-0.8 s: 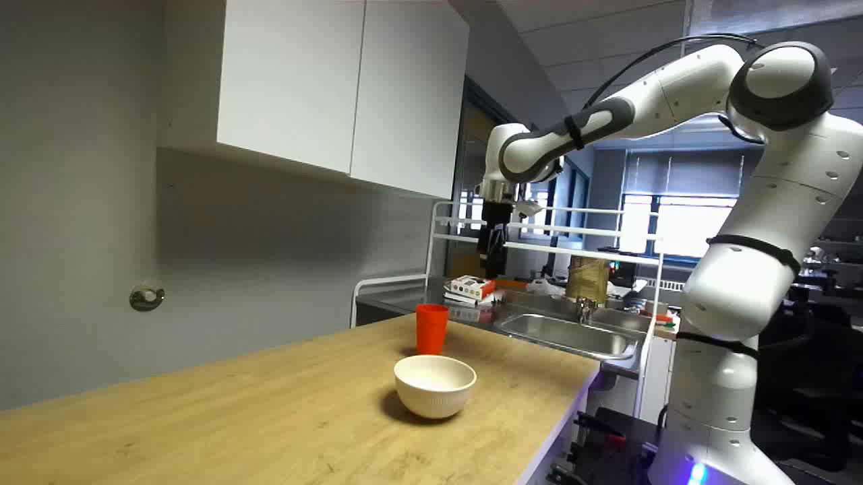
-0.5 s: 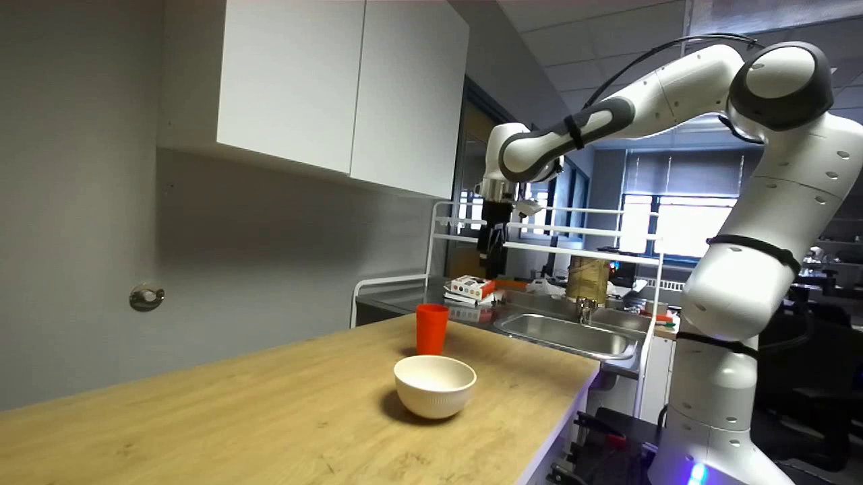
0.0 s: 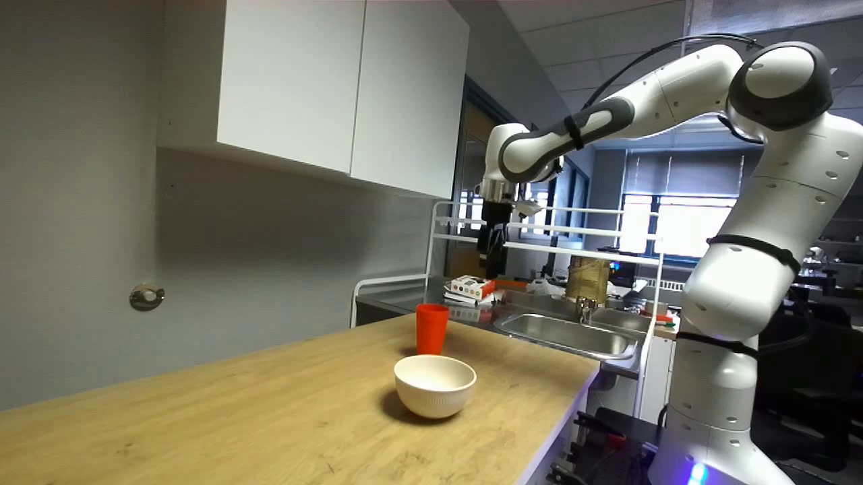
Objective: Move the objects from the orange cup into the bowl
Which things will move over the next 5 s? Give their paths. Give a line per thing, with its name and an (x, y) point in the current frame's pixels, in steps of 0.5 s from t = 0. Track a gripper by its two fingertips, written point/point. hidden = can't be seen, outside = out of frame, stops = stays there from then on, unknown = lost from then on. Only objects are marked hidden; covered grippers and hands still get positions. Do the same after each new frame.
orange plastic cup: (431, 329) (431, 329) (431, 329) (431, 329) (431, 329) (434, 329) (429, 329) (429, 330) (441, 329) (450, 311) (444, 315)
gripper: (494, 259)/(484, 266) (486, 268)/(474, 276) (471, 281)/(457, 288) (457, 294)/(443, 302) (449, 306)/(438, 313) (442, 316)/(440, 318) (437, 313)/(436, 314) (429, 314)/(429, 315) (445, 310)/(444, 312) (450, 291)/(449, 292) (442, 296)/(442, 297)

